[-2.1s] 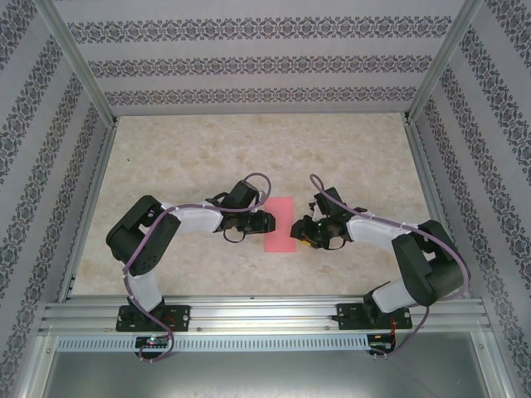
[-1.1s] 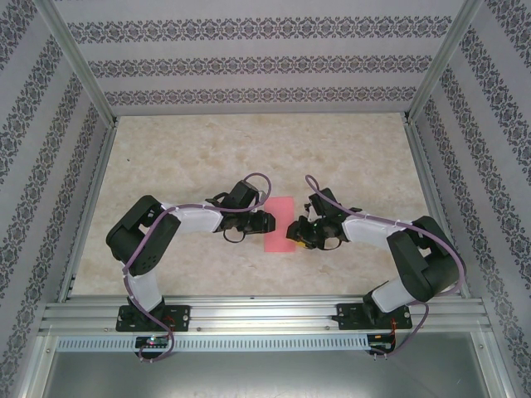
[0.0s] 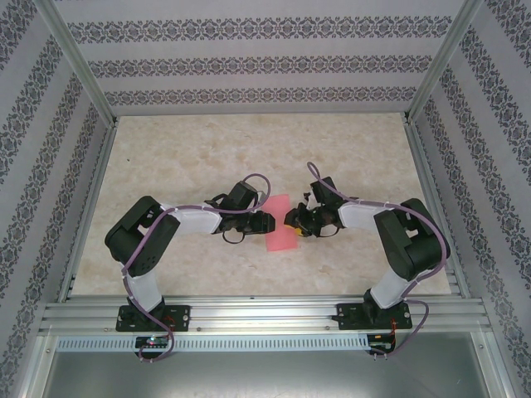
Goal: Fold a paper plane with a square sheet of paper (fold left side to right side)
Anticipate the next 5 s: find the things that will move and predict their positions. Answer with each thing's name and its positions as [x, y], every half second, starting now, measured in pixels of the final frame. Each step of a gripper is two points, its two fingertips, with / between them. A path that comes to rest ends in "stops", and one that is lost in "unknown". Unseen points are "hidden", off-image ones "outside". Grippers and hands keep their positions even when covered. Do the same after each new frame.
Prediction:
robot's left gripper: [265, 229]/[273, 228] [265, 229]/[273, 228] [260, 225]/[271, 225] [276, 236]/[289, 244] [283, 234]/[298, 245] [281, 238]/[292, 247] [287, 242]/[287, 242] [287, 244]/[287, 244] [277, 237]/[278, 237] [273, 232]/[274, 232] [271, 231]/[271, 231]
robot's right gripper: [284, 225]/[289, 229] [284, 221]/[290, 224] [286, 220]/[286, 220] [287, 221]/[287, 221] [288, 222]/[288, 222] [287, 223]/[287, 223] [287, 221]/[287, 221] [286, 215]/[295, 221] [303, 217]/[309, 221] [292, 241]/[294, 242] [292, 245]/[294, 246]

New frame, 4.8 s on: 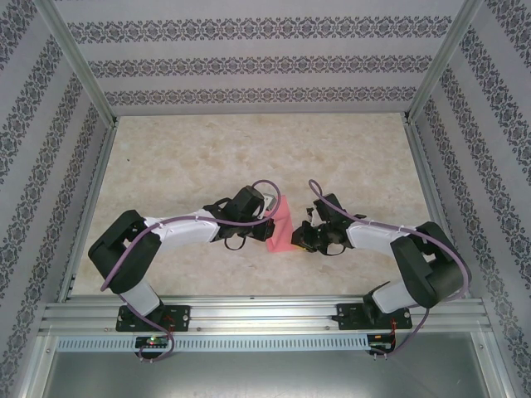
robot's right gripper: [291, 243]/[293, 245] [291, 245]/[293, 246] [291, 245]/[293, 246] [290, 245]/[293, 246] [290, 245]/[293, 246] [290, 245]/[293, 246] [290, 244]/[293, 246] [287, 232]/[289, 234] [273, 225]/[275, 226] [275, 229]/[277, 231] [277, 231]/[279, 233]

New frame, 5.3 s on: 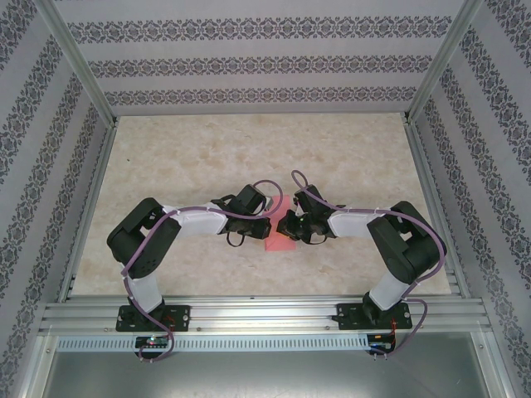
robot's left gripper: [264, 231]/[266, 231] [257, 227]/[264, 229] [273, 246]/[279, 247] stops
robot's right gripper: [277, 232]/[279, 233] [277, 232]/[279, 233] [277, 232]/[279, 233] [277, 232]/[279, 233] [277, 232]/[279, 233] [279, 227]/[281, 228] [277, 233]/[278, 234] [283, 229]/[285, 230] [298, 219]/[300, 220] [277, 223]/[280, 224] [279, 226]/[281, 227]

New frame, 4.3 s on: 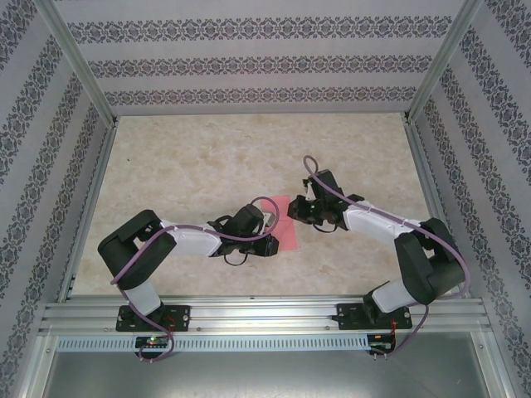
robot's left gripper: [272, 248]/[277, 249] [272, 248]/[276, 249] [271, 249]/[276, 249] [271, 249]/[276, 249] [281, 230]/[287, 230] [281, 237]/[287, 237] [277, 241]/[283, 241] [268, 254]/[273, 254] [269, 239]/[275, 239] [269, 245]/[274, 245] [268, 246]/[273, 246]
robot's right gripper: [288, 213]/[290, 214] [276, 227]/[278, 228] [284, 224]/[286, 225] [288, 222]/[290, 223] [288, 221]/[289, 222] [287, 222]/[289, 222] [287, 221]/[289, 222] [286, 222]/[288, 222] [285, 222]/[287, 222] [286, 222]/[288, 223] [279, 231]/[280, 232]

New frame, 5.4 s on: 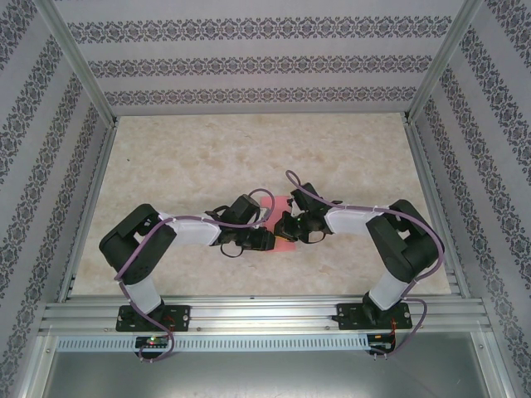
pink folded paper: [277, 224] [277, 224] [278, 224] [277, 224] [276, 224] [276, 224] [276, 224] [276, 224] [276, 219] [272, 198] [268, 177]
robot's left gripper: [268, 246]/[273, 246] [268, 246]/[273, 246] [267, 247]/[273, 247] [265, 246]/[273, 246] [269, 226]/[281, 230] [258, 232]/[271, 235] [268, 228]/[273, 229] [265, 227]/[267, 228] [260, 227]/[265, 228] [231, 215]/[255, 213] [250, 194]/[260, 188]
robot's right gripper: [274, 235]/[275, 236] [275, 236]/[276, 237] [286, 226]/[288, 227] [297, 212]/[302, 214] [296, 219]/[304, 225] [291, 219]/[298, 224] [290, 221]/[297, 226] [283, 224]/[290, 229] [277, 224]/[280, 226] [280, 208]/[280, 208] [279, 174]/[279, 174]

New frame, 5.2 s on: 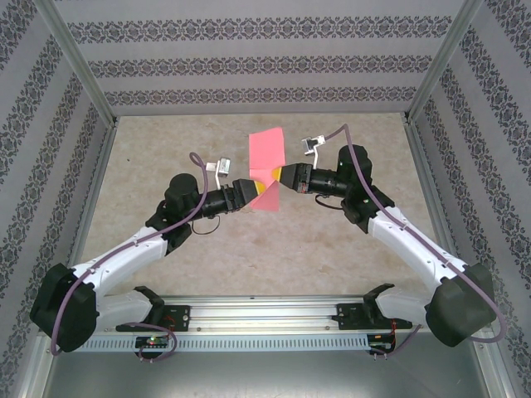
pink folded paper: [266, 169] [268, 167] [260, 171] [260, 185] [263, 202] [264, 219] stops
robot's left gripper: [258, 194]/[264, 188] [263, 190]/[263, 190] [255, 192]/[256, 192] [244, 211]/[244, 211] [248, 218]/[248, 219] [269, 233]/[280, 239] [244, 217]/[265, 218] [222, 226]/[243, 220] [224, 228]/[245, 223] [230, 225]/[246, 219] [240, 215]/[254, 210]
robot's right gripper: [272, 175]/[272, 175] [273, 172]/[274, 173] [304, 173]/[315, 178] [329, 189]/[350, 204] [333, 196]/[355, 211] [335, 201]/[358, 217] [295, 214]/[316, 225] [262, 199]/[281, 207] [261, 199]/[280, 206] [259, 198]/[276, 201] [260, 198]/[275, 201]

